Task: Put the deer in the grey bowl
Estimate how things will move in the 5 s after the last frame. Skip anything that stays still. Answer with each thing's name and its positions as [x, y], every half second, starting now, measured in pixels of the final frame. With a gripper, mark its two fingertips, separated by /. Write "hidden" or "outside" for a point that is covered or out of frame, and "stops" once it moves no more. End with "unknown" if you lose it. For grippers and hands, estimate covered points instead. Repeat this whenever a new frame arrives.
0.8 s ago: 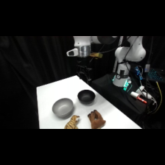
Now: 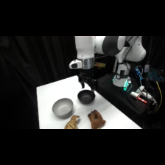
brown plush deer: [97, 123] [97, 123] [97, 123] [97, 123] [97, 124] [97, 124] [97, 121] [85, 115] [69, 106] [62, 103] [62, 105]
robot gripper: [83, 88]/[93, 94] [85, 102]/[96, 108] [87, 115]/[100, 122] [91, 122]/[102, 128] [93, 124]/[101, 128] [94, 125]/[99, 127] [94, 121]/[98, 123] [84, 111]/[88, 113] [71, 102]/[73, 104] [64, 99]/[67, 101] [64, 101]/[66, 103]

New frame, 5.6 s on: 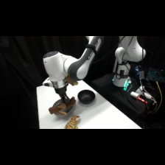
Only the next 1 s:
robot gripper: [65, 102]/[67, 105] [61, 98]/[67, 104] [57, 88]/[64, 95]

